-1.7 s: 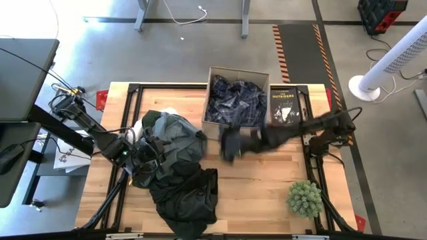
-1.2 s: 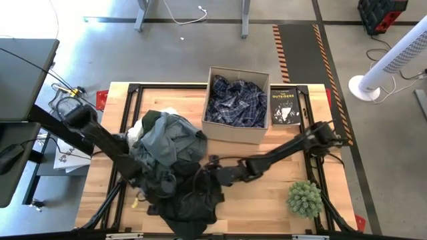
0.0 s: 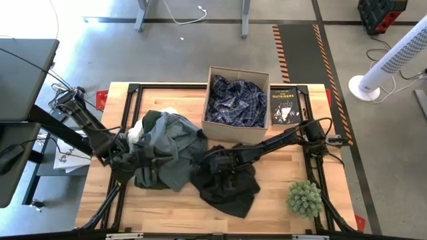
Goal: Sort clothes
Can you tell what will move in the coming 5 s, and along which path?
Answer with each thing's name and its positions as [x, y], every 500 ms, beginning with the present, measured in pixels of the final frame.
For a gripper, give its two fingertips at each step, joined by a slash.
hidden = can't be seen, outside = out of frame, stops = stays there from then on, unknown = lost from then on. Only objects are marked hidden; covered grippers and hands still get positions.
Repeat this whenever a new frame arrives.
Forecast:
black garment: [225, 180] [234, 144] [242, 108] [239, 93] [227, 92] [236, 100] [242, 103] [245, 104] stops
cardboard box: [236, 105] [236, 105] [236, 105] [236, 105] [236, 105] [239, 105] [244, 105] [247, 105] stops
robot's left gripper: [173, 155]/[174, 158] [172, 155]/[173, 158] [174, 156]/[175, 159] [174, 155]/[175, 158] [174, 155]/[175, 158] [174, 156]/[175, 159] [175, 153]/[176, 156] [175, 154]/[176, 157] [175, 154]/[176, 157] [173, 154]/[174, 157] [152, 124]/[154, 126]
robot's right gripper: [220, 178]/[220, 177] [219, 140]/[219, 139] [255, 59]/[255, 58] [228, 111]/[229, 111] [220, 70]/[221, 69] [244, 107]/[244, 106] [253, 103]/[255, 101] [243, 77]/[247, 73] [233, 114]/[236, 110] [234, 106]/[238, 103] [226, 115]/[229, 109]

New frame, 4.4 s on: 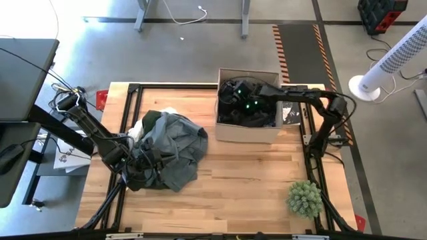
black garment: [248, 105] [248, 105] [248, 105] [246, 107] [245, 108] [245, 109] [246, 110] [247, 111] [248, 112] stops
dark green garment: [159, 148] [159, 148] [159, 148] [159, 148] [170, 126] [178, 127] [188, 128] [213, 99] [235, 81] [243, 100] [247, 104]
blue-gray garment: [170, 151] [170, 151] [170, 151] [170, 151] [178, 153] [194, 165] [208, 176] stops
robot's left gripper: [174, 155]/[175, 157] [158, 127]/[160, 129] [143, 114]/[151, 118] [156, 120]/[159, 122] [172, 90]/[172, 90] [188, 86]/[188, 86] [205, 94]/[205, 94] [175, 108]/[173, 114] [163, 116]/[163, 121] [176, 138]/[176, 143] [178, 138]/[179, 143]
robot's right gripper: [234, 113]/[237, 110] [228, 108]/[230, 103] [224, 126]/[227, 121] [225, 137]/[228, 131] [208, 130]/[210, 123] [201, 116]/[203, 102] [183, 138]/[182, 128] [202, 73]/[202, 72] [226, 64]/[227, 63] [237, 119]/[237, 119] [245, 117]/[246, 115]

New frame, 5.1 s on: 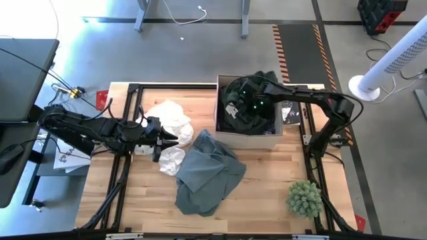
dark green garment: [248, 105] [246, 107] [247, 111] [248, 115] stops
robot's right gripper: [246, 116]/[248, 114] [252, 107]/[255, 103] [236, 97]/[240, 94] [234, 115]/[237, 113] [250, 90]/[254, 87] [255, 113]/[259, 111] [250, 94]/[255, 91] [235, 114]/[239, 112] [228, 103]/[231, 98] [207, 179]/[205, 171] [201, 185]/[195, 171]

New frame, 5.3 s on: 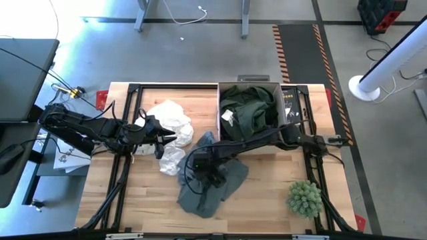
blue-gray garment: [211, 176] [210, 173] [213, 141] [237, 90] [255, 106] [250, 112] [251, 114] [251, 113] [251, 115] stops
robot's right gripper: [210, 180]/[203, 169] [207, 170]/[207, 170] [200, 141]/[200, 140] [268, 54]/[269, 53] [243, 104]/[244, 103] [234, 120]/[234, 119] [241, 108]/[244, 103] [225, 110]/[228, 104] [230, 120]/[233, 116] [227, 103]/[231, 97] [229, 120]/[233, 115]

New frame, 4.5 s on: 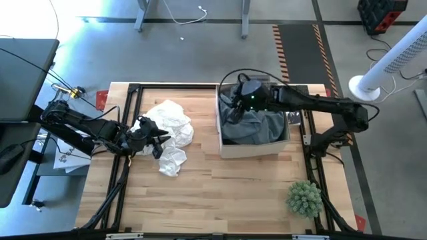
small white sock: [172, 162] [172, 162] [172, 162] [172, 162] [172, 162] [172, 162] [174, 162] [177, 163] [203, 135] [230, 108] [245, 109]
robot's left gripper: [168, 133]/[171, 137] [168, 132]/[171, 136] [168, 132]/[171, 136] [168, 132]/[171, 136] [168, 132]/[170, 136] [168, 130]/[170, 134] [179, 154]/[179, 159] [182, 155]/[182, 156] [209, 127]/[209, 128] [239, 78]/[239, 78] [244, 107]/[244, 110]
robot's right gripper: [226, 104]/[231, 98] [229, 119]/[233, 115] [234, 95]/[240, 90] [244, 111]/[249, 108] [247, 101]/[253, 96] [245, 126]/[250, 121] [242, 112]/[248, 106] [243, 135]/[247, 128] [251, 136]/[257, 130] [253, 140]/[259, 134] [255, 144]/[261, 137]

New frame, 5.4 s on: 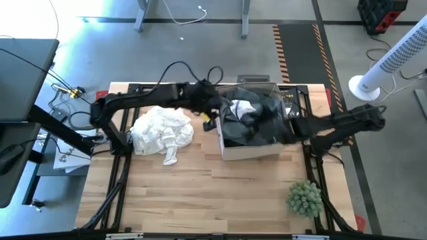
white shirt: [162, 129] [162, 129] [162, 129] [167, 132] [186, 148] [189, 152] [190, 145] [193, 135] [191, 133] [191, 135] [191, 137]
long white sock: [169, 147] [169, 147] [169, 146] [175, 146] [201, 146] [206, 145] [205, 138] [204, 132] [199, 147] [194, 157] [179, 183]
robot's left gripper: [220, 109]/[221, 115] [193, 128]/[195, 134] [173, 150]/[176, 155] [172, 156]/[173, 157] [197, 156]/[197, 156] [197, 155]/[197, 155] [193, 163]/[192, 167] [172, 148]/[174, 151] [164, 135]/[167, 138] [184, 137]/[186, 140] [182, 133]/[185, 136]
robot's right gripper: [241, 119]/[247, 114] [248, 115]/[253, 111] [244, 99]/[250, 94] [238, 130]/[242, 123] [224, 150]/[226, 142] [202, 156]/[203, 148] [204, 139]/[204, 139] [227, 106]/[227, 106] [204, 130]/[204, 129] [194, 144]/[195, 139] [191, 168]/[190, 162]

